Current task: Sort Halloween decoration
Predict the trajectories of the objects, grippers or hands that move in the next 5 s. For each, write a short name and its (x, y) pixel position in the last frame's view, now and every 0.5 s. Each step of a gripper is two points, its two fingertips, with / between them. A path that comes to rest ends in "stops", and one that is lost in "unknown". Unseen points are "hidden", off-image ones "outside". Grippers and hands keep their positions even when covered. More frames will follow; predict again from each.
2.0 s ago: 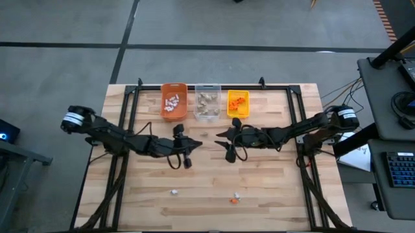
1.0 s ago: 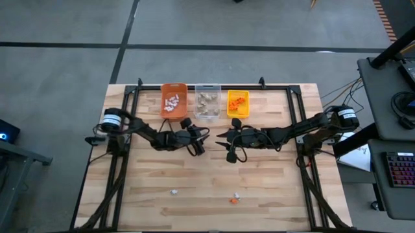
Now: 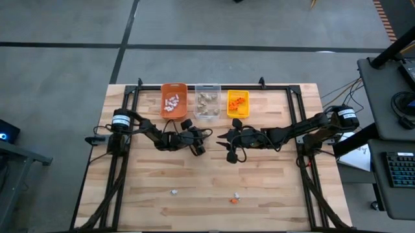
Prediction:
beige miniature decoration: (204, 135) (209, 134) (207, 117) hidden hidden hidden hidden (207, 104) stops
robot's left gripper: (205, 131)/(207, 135) (209, 132)/(210, 134) (203, 113)/(204, 116) (208, 103)/(209, 105) (208, 101)/(209, 103) (209, 99)/(210, 103) (209, 100)/(211, 105) (195, 129)/(197, 134) (184, 159)/(184, 165) (174, 181)/(174, 188) (171, 186)/(170, 195)
robot's right gripper: (217, 142)/(217, 138) (217, 142)/(218, 138) (217, 142)/(218, 139) (223, 143)/(224, 139) (224, 146)/(225, 143) (225, 146)/(225, 143) (225, 147)/(225, 144) (223, 148)/(224, 145) (232, 152)/(233, 150) (234, 162)/(235, 159) (234, 164)/(235, 161)

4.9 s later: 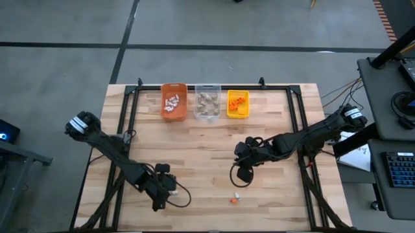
white miniature decoration: (174, 192) hidden hidden hidden hidden hidden hidden hidden hidden hidden (174, 102)
robot's left gripper: (172, 185)/(171, 194) (172, 186)/(172, 195) (173, 187)/(173, 191) (173, 181)/(173, 181) (180, 140)/(180, 141) (169, 103)/(170, 103) (173, 97)/(174, 98) (171, 95)/(172, 97) (171, 92)/(173, 95) (182, 98)/(184, 102) (188, 132)/(188, 136)
robot's right gripper: (234, 164)/(235, 161) (234, 164)/(235, 161) (234, 163)/(234, 160) (234, 162)/(234, 160) (233, 162)/(234, 160) (233, 159)/(233, 156) (232, 158)/(233, 155) (232, 158)/(233, 155) (230, 154)/(231, 152) (224, 135)/(225, 133) (220, 163)/(221, 160)

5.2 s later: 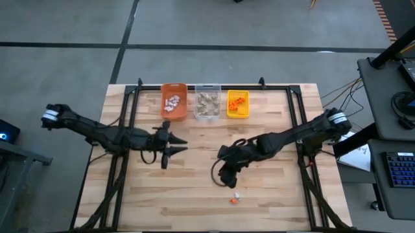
white miniature decoration: (237, 196) hidden hidden hidden hidden hidden hidden hidden (183, 114) (178, 103) (176, 99)
robot's left gripper: (188, 142)/(188, 146) (188, 148)/(188, 152) (189, 148)/(189, 152) (189, 148)/(189, 153) (189, 146)/(189, 150) (189, 146)/(189, 150) (189, 146)/(189, 150) (184, 141)/(185, 146) (177, 135)/(177, 140) (171, 132)/(171, 137) (172, 133)/(172, 138)
robot's right gripper: (219, 174)/(220, 172) (238, 185)/(239, 183) (242, 195)/(243, 192) (234, 197)/(237, 192) (235, 196)/(238, 191) (234, 193)/(235, 191) (232, 188)/(232, 187) (213, 160)/(213, 159) (184, 113)/(184, 113) (178, 96)/(178, 96) (178, 99)/(178, 98)

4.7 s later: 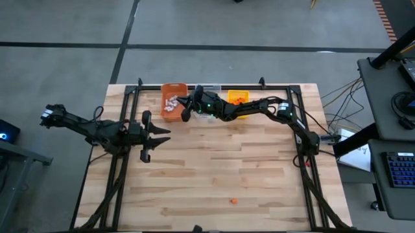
robot's left gripper: (171, 132)/(171, 137) (172, 133)/(172, 138) (176, 136)/(176, 141) (182, 140)/(182, 144) (187, 142)/(188, 146) stops
robot's right gripper: (178, 97)/(178, 97) (178, 100)/(179, 98) (174, 111)/(175, 107) (201, 148)/(202, 145) (248, 179)/(249, 176) (244, 200)/(245, 195) (237, 206)/(237, 199) (235, 206)/(234, 199) (229, 203)/(229, 198) (229, 197)/(229, 197) (220, 174)/(220, 174)

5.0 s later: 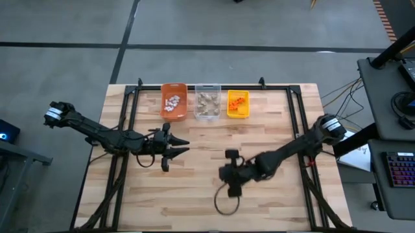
robot's left gripper: (190, 143)/(190, 148) (190, 143)/(190, 148) (190, 143)/(190, 147) (189, 141)/(190, 145) (181, 138)/(182, 142) (169, 133)/(170, 137) (162, 130)/(162, 135) (158, 129)/(159, 133) (162, 132)/(162, 136) (163, 129)/(164, 133) (164, 130)/(165, 134)
robot's right gripper: (220, 174)/(220, 174) (222, 111)/(223, 111) (239, 96)/(239, 96) (236, 97)/(238, 95) (227, 100)/(229, 97) (232, 116)/(232, 112) (243, 120)/(244, 116) (252, 122)/(252, 118) (255, 124)/(256, 119) (255, 121)/(256, 117) (255, 120)/(256, 117)

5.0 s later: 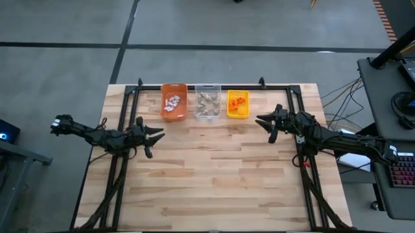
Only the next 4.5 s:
robot's right gripper: (255, 120)/(256, 117) (254, 131)/(255, 127) (258, 132)/(259, 128) (260, 137)/(260, 133) stops

